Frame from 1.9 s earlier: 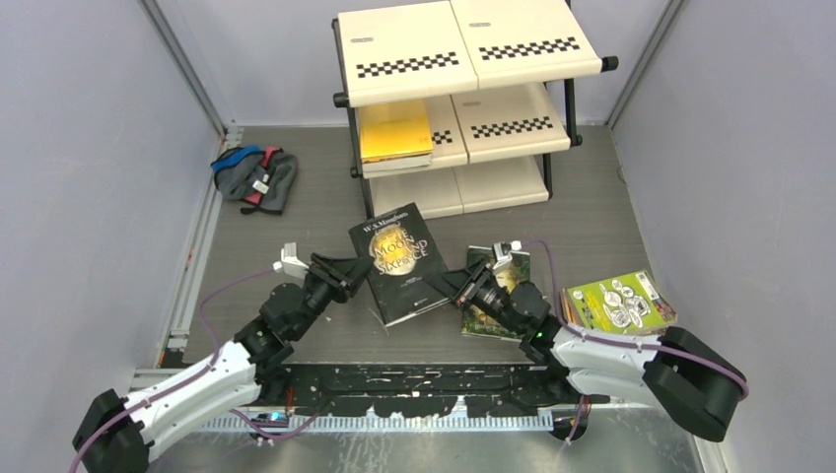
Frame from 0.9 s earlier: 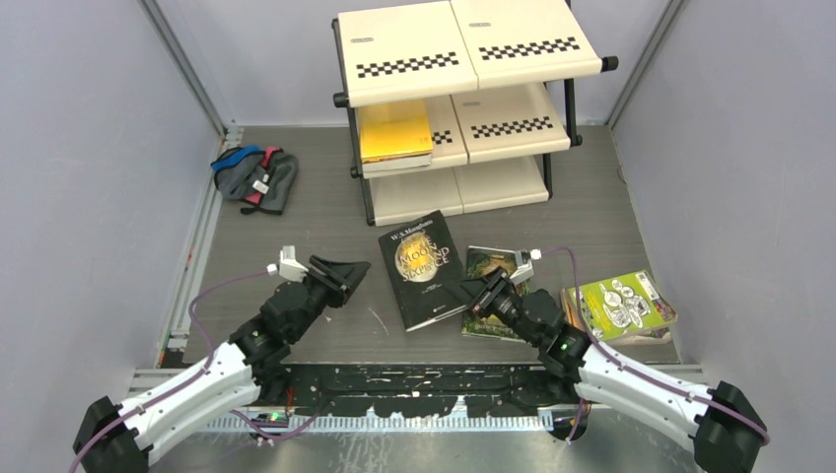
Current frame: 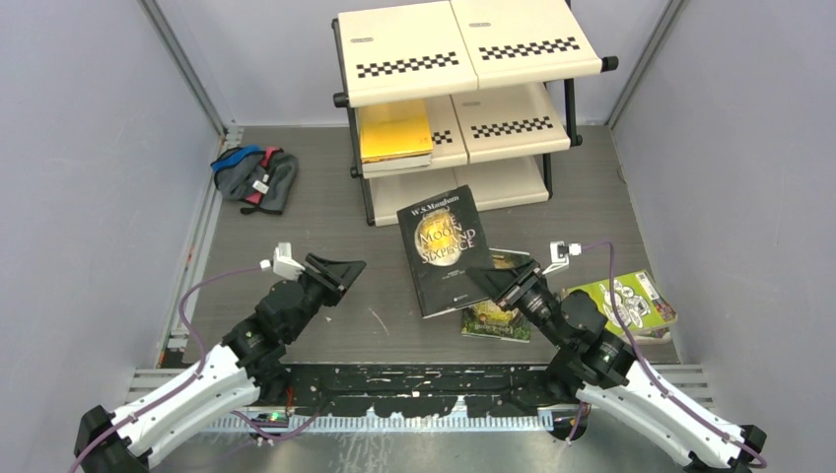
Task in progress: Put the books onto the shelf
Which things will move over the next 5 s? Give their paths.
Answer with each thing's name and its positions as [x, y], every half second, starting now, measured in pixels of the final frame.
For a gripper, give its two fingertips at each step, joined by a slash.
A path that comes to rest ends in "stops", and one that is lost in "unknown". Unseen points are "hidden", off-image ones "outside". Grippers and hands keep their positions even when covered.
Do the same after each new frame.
black book with gold moon: [447, 252] [438, 238] [430, 219] [425, 194] [425, 166] [414, 136] [403, 115] [396, 112] [394, 112] stops
robot's left gripper: [357, 269]/[362, 261] [360, 270]/[367, 262] [363, 268]/[371, 261] [364, 265]/[373, 259] [365, 265]/[375, 259] [367, 259]/[377, 253] [364, 257]/[374, 251] [361, 255]/[371, 249] stops
robot's right gripper: [468, 269]/[470, 270] [462, 257]/[465, 259] [452, 237]/[455, 238] [446, 211]/[449, 213] [444, 180]/[446, 184] [434, 150]/[435, 155] [417, 124]/[418, 130] [410, 125]/[412, 131] [404, 123]/[407, 128] [399, 115]/[409, 127] [399, 115]/[410, 128]

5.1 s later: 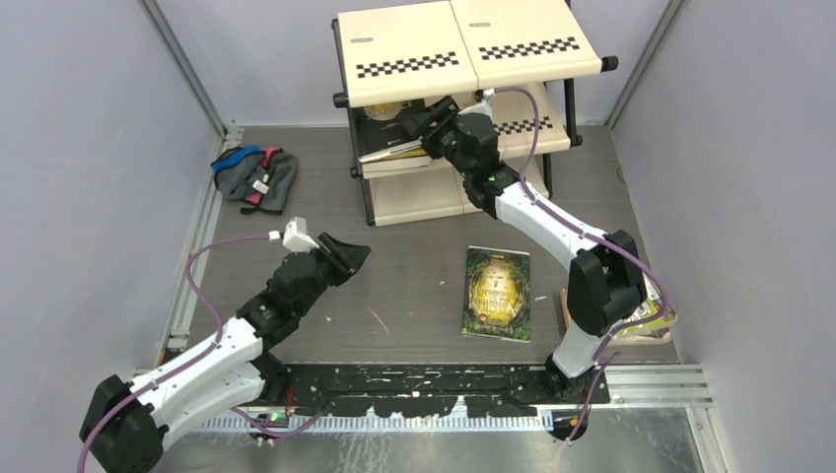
robot's left gripper: [357, 253]/[366, 246] [357, 255]/[366, 248] [357, 254]/[366, 248] [356, 255]/[365, 248] [356, 254]/[365, 248] [355, 255]/[364, 249] [355, 256]/[364, 249] [355, 255]/[364, 249] [358, 221]/[365, 218] [367, 196]/[374, 193] [373, 187]/[381, 185]
robot's right gripper: [399, 116]/[411, 129] [400, 118]/[413, 131] [402, 118]/[418, 133] [405, 118]/[419, 132] [412, 117]/[428, 131] [415, 119]/[431, 133] [425, 121]/[441, 136] [438, 126]/[448, 135] [458, 126]/[461, 129] [447, 133]/[449, 135] [435, 132]/[437, 134]

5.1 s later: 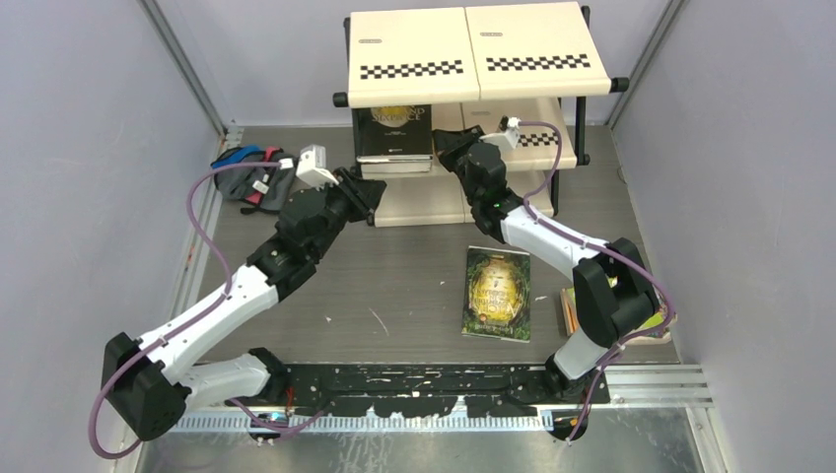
robot's left gripper: [375, 183]/[383, 181] [384, 177]/[391, 175] [390, 170]/[397, 168] [387, 161]/[396, 160] [387, 165]/[396, 164] [389, 168]/[398, 167] [391, 170]/[400, 169] stops

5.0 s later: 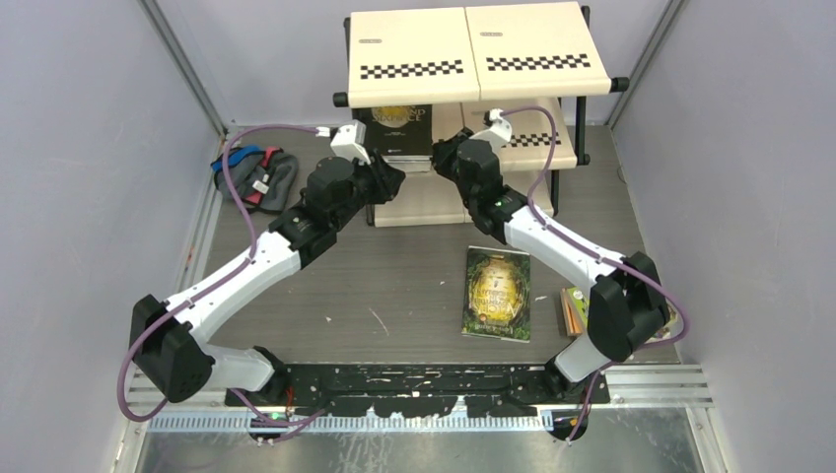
dark green book with gold oval: [496, 294] [496, 294] [496, 294] [496, 294] [496, 294] [496, 294] [492, 292] [480, 285] [467, 280] [455, 278] [444, 276]
robot's left gripper: [394, 172]/[403, 172] [387, 169]/[399, 169] [400, 213]/[416, 215] [425, 275]/[440, 279] [448, 285]/[463, 289] [461, 287]/[475, 291] [463, 286]/[478, 290] [456, 290]/[471, 293] [426, 290]/[442, 292] [404, 292]/[422, 293] [400, 283]/[418, 284]
robot's right gripper: [436, 145]/[439, 147] [454, 143]/[469, 151] [486, 187]/[510, 199] [519, 256]/[546, 271] [518, 284]/[544, 302] [519, 289]/[543, 310] [514, 291]/[538, 312] [503, 286]/[526, 307] [471, 276]/[494, 294] [451, 282]/[474, 296] [449, 285]/[473, 299]

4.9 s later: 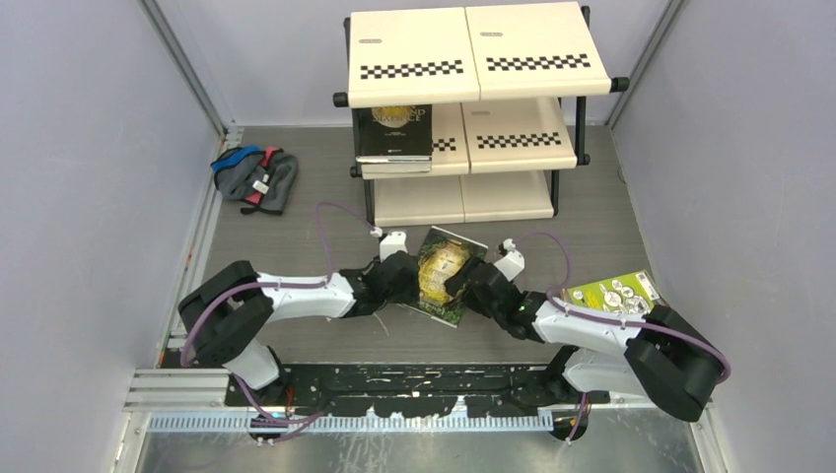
dark green book with gold oval: [444, 276] [443, 275] [443, 273] [444, 272] [450, 278] [452, 281] [451, 281] [452, 281] [457, 280] stops
robot's left gripper: [399, 286]/[417, 286] [402, 272]/[421, 272] [412, 264]/[428, 263] [415, 259]/[430, 257] [422, 262]/[436, 259] [408, 272]/[426, 270] [413, 268]/[430, 266] [418, 266]/[433, 264] [425, 267]/[440, 265] [409, 278]/[426, 276] [415, 273]/[431, 272]
robot's right gripper: [449, 286]/[473, 300] [456, 282]/[479, 300] [453, 272]/[476, 289] [445, 287]/[466, 298] [451, 300]/[475, 308] [468, 296]/[497, 308] [463, 292]/[491, 305] [453, 283]/[477, 297] [454, 290]/[477, 303] [461, 288]/[486, 302] [462, 293]/[489, 306]

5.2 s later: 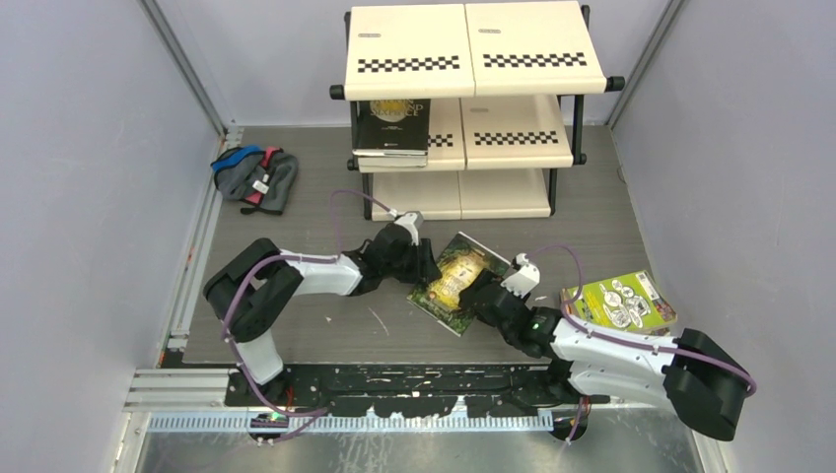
dark green book with gold oval: [460, 284] [463, 284] [466, 284] [466, 286] [463, 293] [461, 294] [456, 291] [450, 289] [444, 285] [438, 282] [434, 284]
robot's left gripper: [427, 275]/[441, 276] [432, 278]/[441, 279] [436, 281]/[440, 281] [438, 290]/[441, 290] [439, 308]/[440, 308] [442, 301]/[444, 300] [441, 298]/[445, 297] [444, 291]/[447, 290] [437, 296]/[438, 295] [427, 287]/[428, 287] [423, 291]/[424, 291]
robot's right gripper: [463, 293]/[489, 306] [464, 290]/[490, 303] [468, 287]/[495, 300] [472, 285]/[499, 298] [472, 283]/[500, 295] [469, 280]/[496, 292] [466, 277]/[492, 291] [455, 277]/[480, 290] [453, 282]/[479, 295] [444, 279]/[469, 291] [440, 289]/[461, 298]

